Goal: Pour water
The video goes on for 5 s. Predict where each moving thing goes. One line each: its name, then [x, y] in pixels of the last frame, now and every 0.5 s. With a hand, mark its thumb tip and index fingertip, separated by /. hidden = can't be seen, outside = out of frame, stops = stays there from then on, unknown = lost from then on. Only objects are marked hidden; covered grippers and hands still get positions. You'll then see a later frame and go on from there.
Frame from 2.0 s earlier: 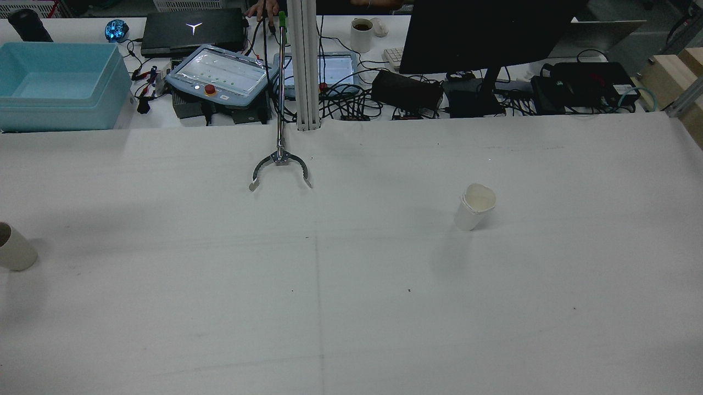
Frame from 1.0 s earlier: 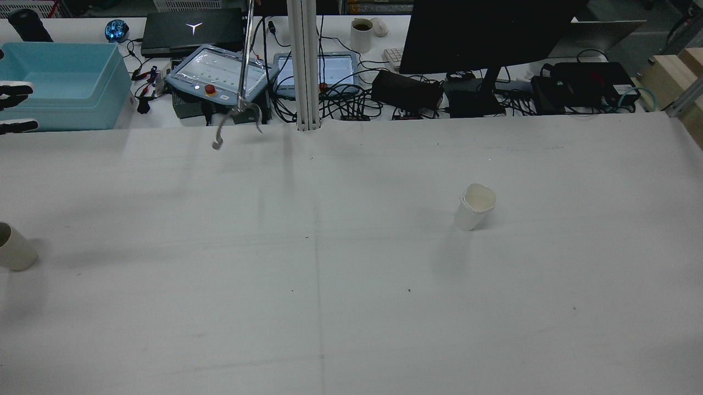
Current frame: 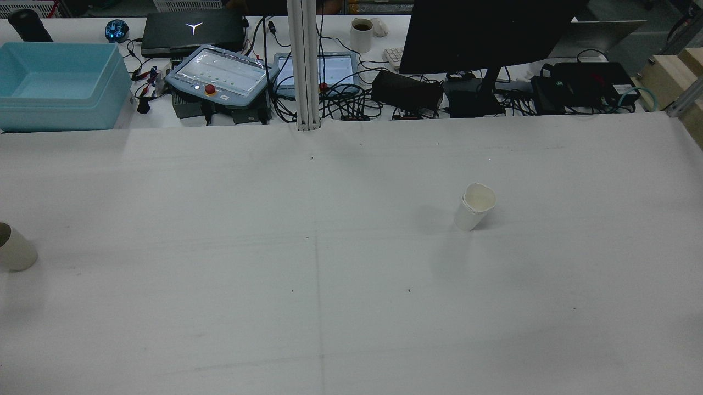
left robot hand: outside outside outside outside outside outside [0, 269]/[1, 192] outside outside outside [19, 269]/[9, 182]

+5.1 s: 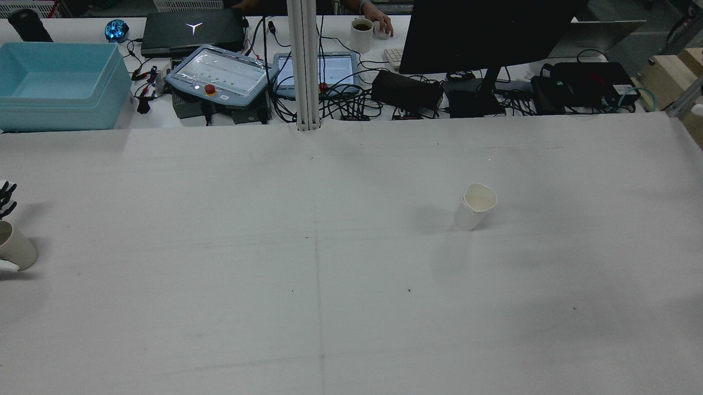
left robot hand: [19, 269]/[9, 182] [21, 269]/[15, 185] [23, 270]/[20, 188] [28, 259]/[29, 191] [24, 254]/[30, 194] [15, 247]/[17, 187] [10, 241]/[11, 181] outside outside outside outside
right robot hand: [692, 109]/[702, 60] [692, 109]/[702, 60] [691, 110]/[702, 60] [691, 111]/[702, 60] [691, 110]/[702, 59] [685, 100]/[701, 43] [643, 111]/[667, 51] [569, 153]/[593, 93] [521, 189]/[544, 128] [479, 204]/[501, 142] [467, 209]/[488, 146]
human hand on the right: [368, 20]/[382, 31] [369, 20]/[386, 29] [370, 20]/[389, 27] [370, 20]/[390, 25] [365, 17]/[379, 17] [314, 8]/[305, 8] [280, 13]/[274, 20] [281, 19]/[276, 30] stops

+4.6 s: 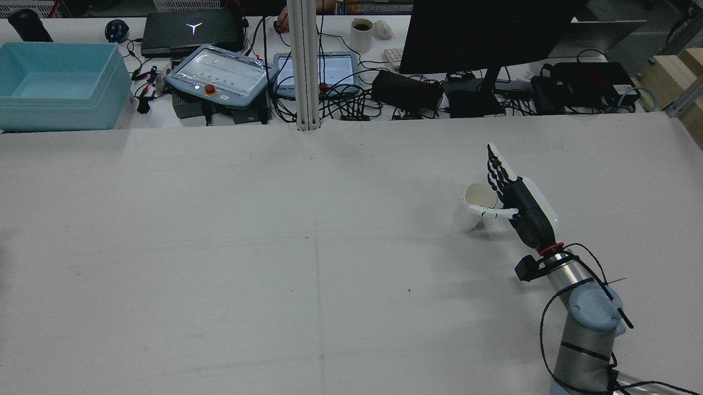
white paper cup: [475, 206] [475, 206] [475, 206] [475, 206] [475, 206] [473, 206] [474, 207] [476, 210] [476, 207] [481, 204] [483, 195]
right robot hand: [468, 206]/[489, 144] [467, 210]/[488, 147] [466, 213]/[488, 151] [464, 216]/[486, 154] [461, 218]/[481, 157] [458, 217]/[473, 161] [456, 217]/[464, 168] [457, 218]/[456, 178] [456, 213]/[457, 169] [461, 207]/[461, 162] [462, 199]/[463, 151]

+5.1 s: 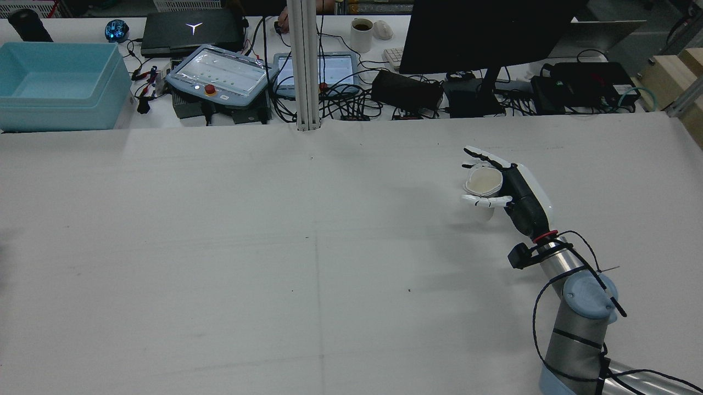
white paper cup: [483, 192] [492, 152] [496, 117] [488, 94] [439, 97] [385, 114] [375, 123] [376, 128] [371, 131] [384, 127] [455, 104]
beige paper cup: hidden hidden [123, 222] [212, 217] [267, 212] [282, 209] [290, 216] [313, 235] [325, 235] [288, 223] [123, 179]
left robot hand: outside outside [136, 232]/[159, 177] [224, 228]/[250, 174] [280, 225]/[306, 170] [295, 222]/[321, 166] [303, 229]/[331, 172] [324, 250]/[355, 192] [337, 250]/[368, 190] [301, 237]/[330, 176] [137, 187]/[160, 127]
right robot hand: [461, 196]/[464, 148] [466, 166]/[469, 107] [467, 138]/[471, 71] [457, 117]/[464, 46] [406, 124]/[411, 49] [355, 143]/[350, 64] [353, 151]/[338, 76] [359, 155]/[338, 85] [357, 158]/[333, 87] [367, 155]/[349, 76] [423, 127]/[431, 46]

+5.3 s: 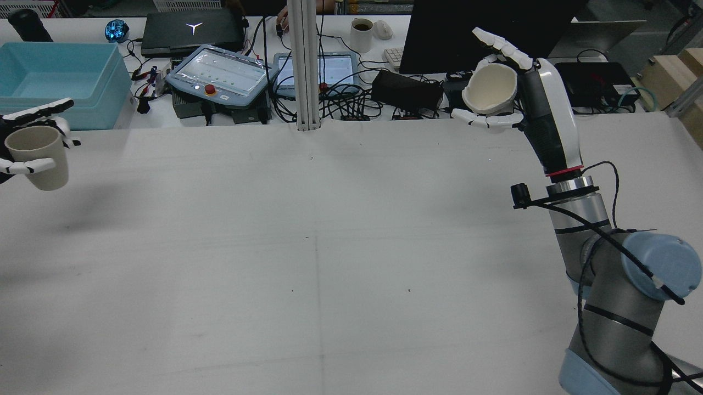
white paper cup: [491, 92] [501, 194] [567, 165] [558, 166] stops
right robot hand: [451, 113]/[473, 31] [509, 148]/[529, 84] [530, 157]/[549, 99] [527, 156]/[546, 99] [526, 159]/[545, 101] [523, 160]/[542, 103] [520, 162]/[539, 103] [518, 162]/[536, 102] [514, 167]/[533, 107] [518, 167]/[537, 107] [523, 163]/[546, 99]

